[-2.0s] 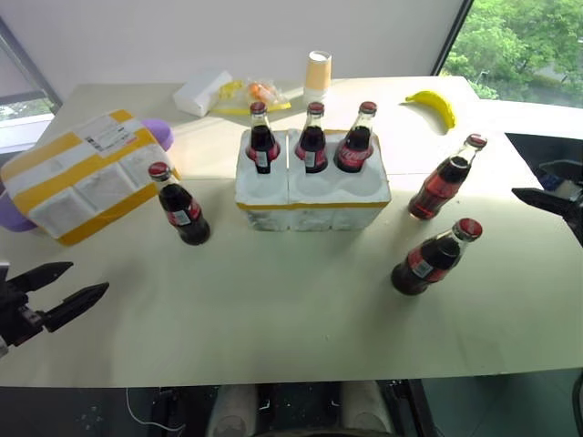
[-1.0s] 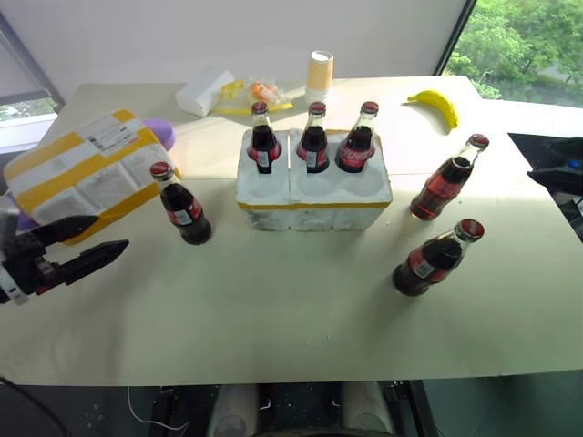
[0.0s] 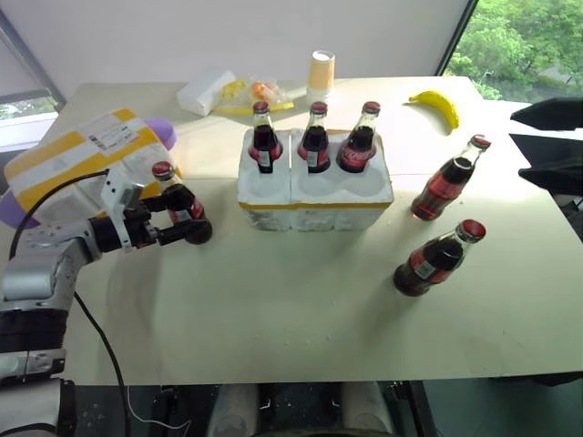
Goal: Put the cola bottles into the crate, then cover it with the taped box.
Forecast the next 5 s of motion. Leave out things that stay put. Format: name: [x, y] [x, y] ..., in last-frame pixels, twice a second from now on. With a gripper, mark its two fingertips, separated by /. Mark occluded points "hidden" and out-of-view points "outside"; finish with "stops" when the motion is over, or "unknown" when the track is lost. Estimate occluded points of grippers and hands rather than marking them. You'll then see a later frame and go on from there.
glass cola bottle: [182, 207] [185, 200] [201, 161] [262, 137] [266, 158] [271, 174] stops
glass cola bottle: [435, 260] [436, 261] [443, 262] [443, 262] [443, 262] [443, 262] [445, 263] [445, 263] [445, 263] [402, 202] [358, 141]
glass cola bottle: [448, 182] [450, 182] [455, 184] stops
white foam box with yellow tape: [92, 174] [93, 173] [97, 168] [97, 168] [97, 168] [97, 168] [106, 167] stops
left gripper: [189, 198]/[209, 222] [189, 192]/[205, 212] [207, 156]/[222, 182] [265, 131]/[275, 159] [258, 139]/[268, 170] [233, 135]/[237, 171] [247, 208]/[241, 255] [261, 203]/[261, 248] [263, 199]/[265, 244] [262, 195]/[266, 241] [261, 191]/[266, 238]
right gripper: [510, 117]/[517, 172] [498, 123]/[506, 179] [486, 143]/[484, 192] [484, 149]/[473, 192] [496, 145]/[480, 185] [530, 142]/[507, 178] [545, 235]/[514, 267] [475, 259]/[437, 280] [451, 250]/[414, 265] [403, 190]/[372, 206] [355, 130]/[330, 147]

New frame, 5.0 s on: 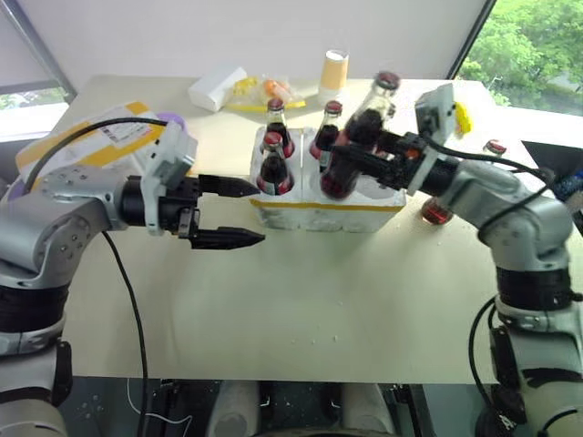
glass cola bottle: [358, 141] [332, 137] [328, 161] [324, 174] [329, 174] [329, 174] [326, 174] stops
glass cola bottle: [459, 187] [459, 187] [459, 187] [454, 184] [458, 186] [458, 186] [455, 185] [454, 185] [429, 106] [389, 146] [372, 174]
white foam box with yellow tape: [103, 167] [103, 167] [103, 167] [97, 169] [103, 167] [103, 167] [99, 168] [96, 169] stops
left gripper: [261, 191]/[266, 238] [259, 188]/[266, 234] [260, 186]/[267, 232] [267, 181]/[274, 228] [277, 178]/[281, 223] [281, 179]/[284, 225] [279, 180]/[283, 228] [278, 179]/[283, 227] [278, 177]/[285, 223] stops
right gripper: [355, 130]/[330, 147] [334, 123]/[309, 144] [331, 153]/[308, 174] [344, 156]/[314, 181] [462, 190]/[419, 204] [479, 188]/[440, 194] [466, 185]/[435, 191] [456, 173]/[428, 178] [424, 100]/[390, 109] [387, 134]/[356, 148] [373, 157]/[343, 173]

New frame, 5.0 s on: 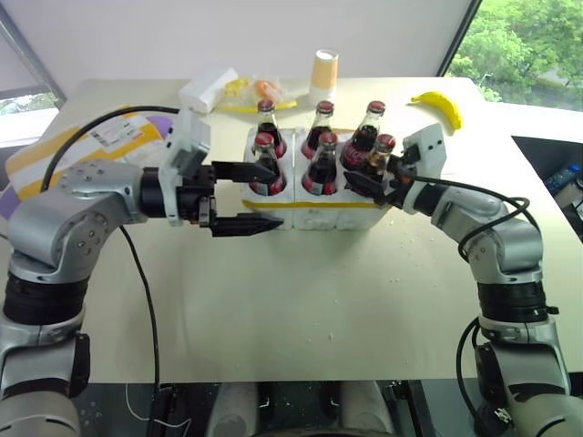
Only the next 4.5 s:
white foam box with yellow tape: [92, 171] [92, 171] [92, 171] [93, 170] [96, 163] [127, 113] [196, 62] [254, 92] [312, 123] [335, 143]
left gripper: [276, 175]/[284, 221] [124, 179]/[146, 213] [17, 213]/[36, 240] [27, 201]/[48, 231] [34, 190]/[51, 213] [56, 134]/[63, 148] [108, 68]/[113, 83] [164, 82]/[167, 97] [219, 96]/[221, 110] [242, 104]/[242, 142]
right gripper: [373, 157]/[343, 173] [433, 118]/[412, 153] [448, 101]/[443, 155] [445, 118]/[441, 176] [457, 126]/[451, 186] [461, 138]/[452, 195] [465, 141]/[452, 194] [465, 142]/[450, 191] [465, 143]/[449, 188] [463, 147]/[447, 189]

